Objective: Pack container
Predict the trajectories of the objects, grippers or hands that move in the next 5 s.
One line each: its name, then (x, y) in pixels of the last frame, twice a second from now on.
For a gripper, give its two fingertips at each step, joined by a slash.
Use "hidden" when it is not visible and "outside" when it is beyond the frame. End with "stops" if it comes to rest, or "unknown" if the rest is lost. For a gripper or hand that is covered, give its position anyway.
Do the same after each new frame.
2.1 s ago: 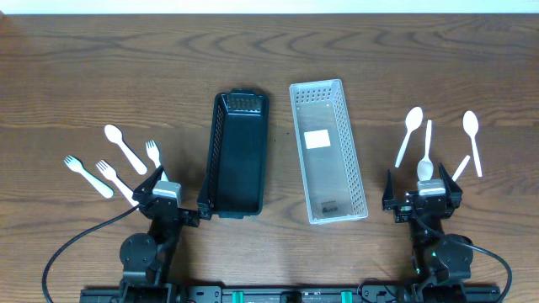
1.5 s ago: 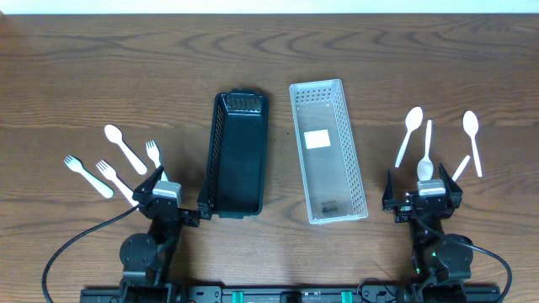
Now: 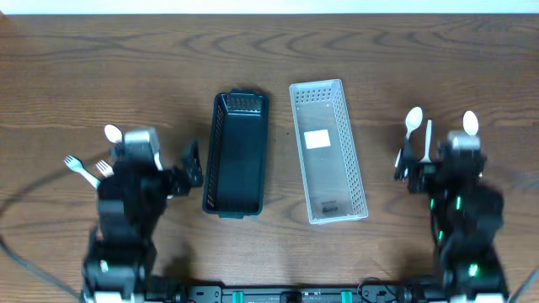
black plastic basket: (237, 154) (237, 154) (237, 154) (237, 154) (254, 155) (264, 157) (264, 157) (255, 157) (250, 155) stops
clear plastic basket: (328, 151) (328, 151) (328, 151) (328, 151) (322, 153) (320, 153) (320, 153) (312, 156) (307, 157) stops
robot's left gripper: (149, 147)/(194, 144) (158, 134)/(201, 129) (185, 146)/(186, 146) (193, 160)/(194, 160) (220, 172)/(220, 172) (230, 175)/(230, 175) (217, 166)/(217, 166) (217, 156)/(217, 156) (213, 150)/(214, 150) (190, 115)/(193, 115) (129, 126)/(180, 124)
robot's right gripper: (404, 139)/(454, 139) (391, 106)/(430, 105) (398, 126)/(398, 126) (364, 137)/(364, 137) (348, 140)/(348, 140) (346, 136)/(346, 136) (353, 149)/(353, 149) (343, 169)/(343, 169) (333, 168)/(333, 168) (365, 145)/(367, 145) (383, 62)/(430, 64)

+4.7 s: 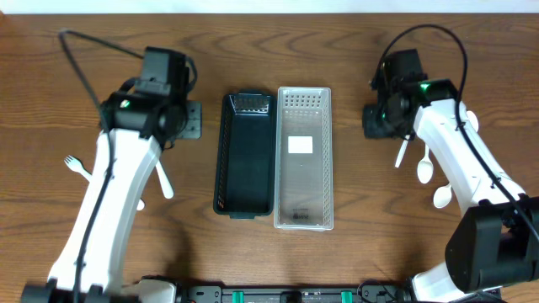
white plastic spoon: (408, 136) (408, 136) (408, 136) (408, 136) (407, 135) (404, 133) (401, 132) (395, 124) (348, 132) (306, 149) (307, 151)
robot's left gripper: (173, 120)/(185, 120) (117, 136)/(168, 128) (125, 137)/(174, 128) stops
robot's right gripper: (374, 126)/(377, 126) (413, 56)/(460, 67) (408, 105)/(445, 118) (383, 127)/(415, 135) (384, 129)/(408, 135) (386, 129)/(407, 137) (399, 131)/(401, 132) (397, 126)/(397, 126) (320, 100)/(320, 100) (304, 148)/(307, 149) (318, 107)/(337, 108)

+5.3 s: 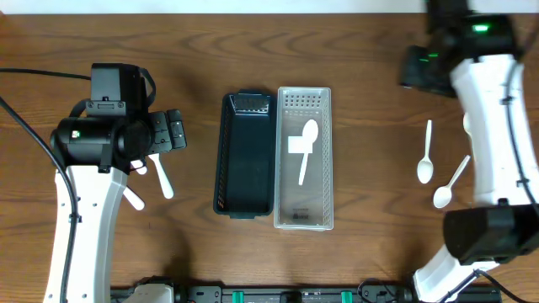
white plastic spoon: (426, 153) (426, 153) (426, 153) (424, 155) (413, 147) (366, 98) (342, 128) (317, 158) (312, 164) stops
robot's right gripper: (413, 81)/(443, 89) (421, 141)/(452, 149) (410, 154)/(436, 161) (418, 156)/(425, 158) (418, 151)/(419, 151) (345, 103)/(346, 103) (306, 146)/(309, 147) (308, 129)/(320, 130) (462, 72)/(496, 76) (469, 114)/(501, 118) (463, 129)/(489, 132)

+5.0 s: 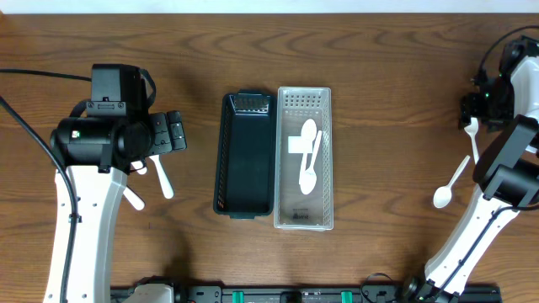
white plastic spoon: (473, 141) (470, 140) (466, 139) (429, 125) (363, 100) (315, 116) (294, 160) stops
robot's right gripper: (462, 128)/(489, 131) (464, 140)/(489, 144) (469, 140)/(473, 141) (446, 105)/(448, 105) (376, 54)/(377, 54) (310, 117)/(311, 117) (294, 149)/(304, 149) (377, 74)/(395, 79) (481, 107)/(506, 125) (452, 148)/(475, 162) (436, 170)/(457, 183)

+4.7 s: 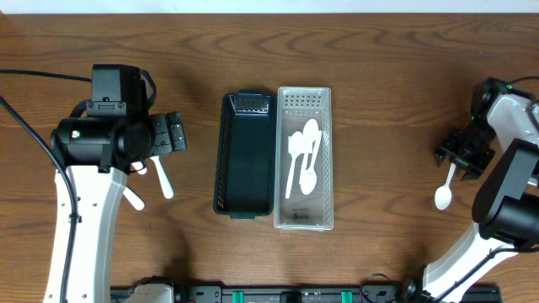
white plastic spoon: (448, 182) (441, 178) (440, 176) (413, 117) (349, 111) (304, 142) (296, 156) stops
robot's left gripper: (126, 140)/(174, 132) (126, 140)/(174, 132) (126, 140)/(174, 132) (126, 140)/(174, 132) (126, 140)/(174, 132) (126, 140)/(174, 132) (125, 147)/(175, 141) (106, 139)/(153, 124) (132, 139)/(171, 127) (141, 149)/(177, 138) (145, 162)/(179, 149)
robot's right gripper: (441, 164)/(463, 177) (436, 169)/(451, 179) (439, 174)/(441, 176) (425, 140)/(427, 141) (331, 100)/(332, 100) (301, 143)/(305, 143) (294, 126)/(317, 124) (404, 62)/(451, 74) (423, 70)/(470, 82) stops

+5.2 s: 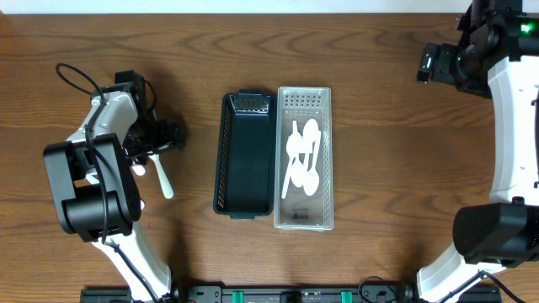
white plastic fork: (160, 169) (161, 169) (164, 168) (165, 163) (210, 139) (247, 159) (244, 171) stops
robot's left gripper: (145, 162)/(179, 149) (151, 154)/(169, 148) (156, 152)/(165, 149) (156, 156)/(163, 153) (217, 104)/(226, 105) (248, 138)/(256, 139) (239, 141)/(261, 144) (115, 87)/(162, 75) (66, 132)/(101, 108) (98, 148)/(127, 125) (106, 151)/(134, 130)
robot's right gripper: (423, 73)/(469, 86) (422, 76)/(469, 88) (422, 77)/(469, 89) (423, 77)/(469, 89) (422, 77)/(469, 89) (422, 83)/(469, 94) stops

